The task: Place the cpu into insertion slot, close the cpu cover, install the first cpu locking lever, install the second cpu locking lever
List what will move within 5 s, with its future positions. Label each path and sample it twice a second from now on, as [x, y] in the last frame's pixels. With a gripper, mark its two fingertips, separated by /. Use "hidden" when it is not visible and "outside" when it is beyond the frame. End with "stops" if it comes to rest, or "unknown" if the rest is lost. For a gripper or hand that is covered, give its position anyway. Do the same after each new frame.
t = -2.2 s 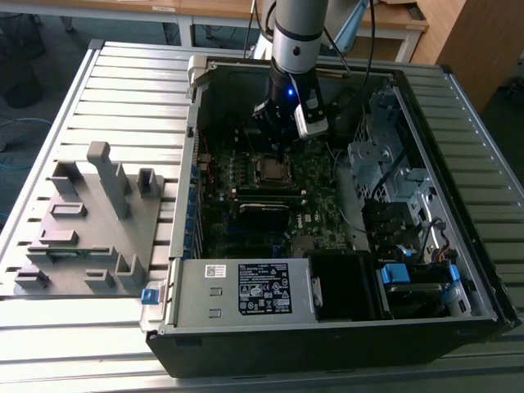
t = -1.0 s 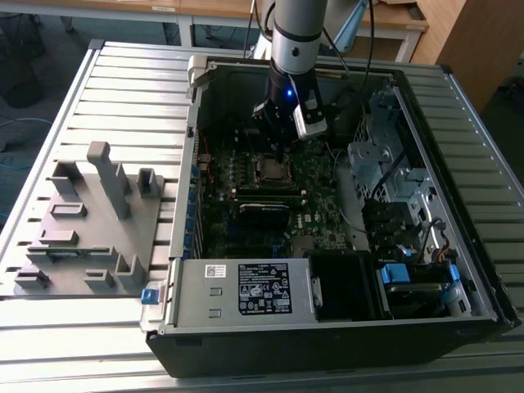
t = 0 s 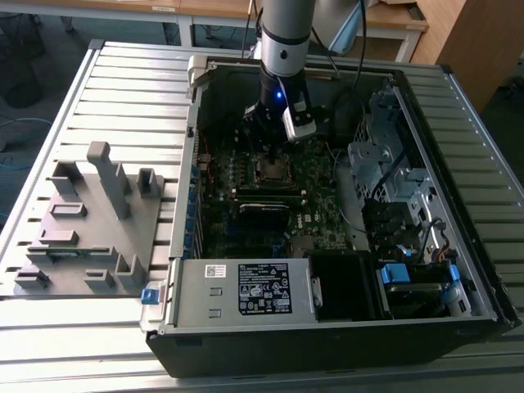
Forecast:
black robot gripper: [269, 165]/[274, 163] [268, 166]/[273, 164] [268, 166]/[273, 165] [267, 166]/[272, 165] [265, 167]/[270, 165] [263, 168]/[268, 166] [262, 169]/[267, 167] [261, 169]/[266, 168] stops

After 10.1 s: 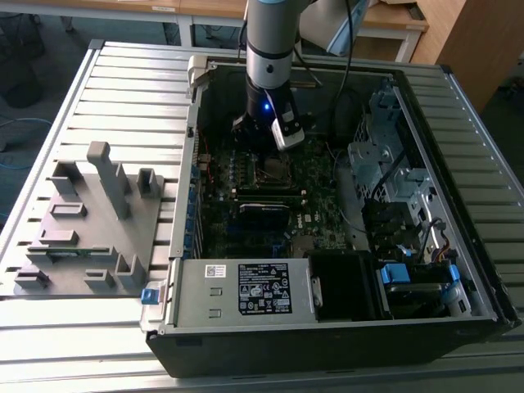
black robot gripper: [259, 173]/[264, 171] [260, 170]/[264, 168] [260, 168]/[264, 166] [261, 167]/[266, 165] [264, 167]/[269, 165] [270, 167]/[275, 165] stops

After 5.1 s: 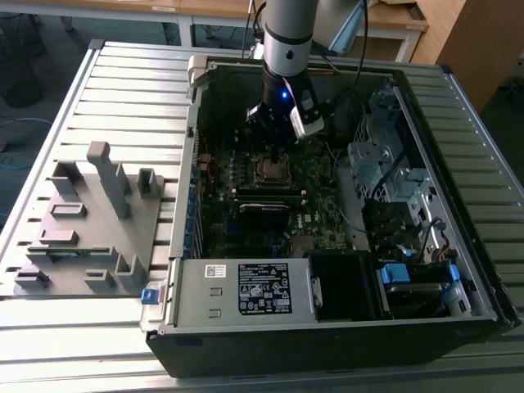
black robot gripper: [272, 165]/[277, 163] [272, 165]/[277, 163] [272, 164]/[277, 163] [272, 164]/[277, 162] [272, 162]/[277, 161] [273, 160]/[278, 159] [273, 158]/[278, 156] [272, 157]/[277, 155] [270, 156]/[275, 154] stops

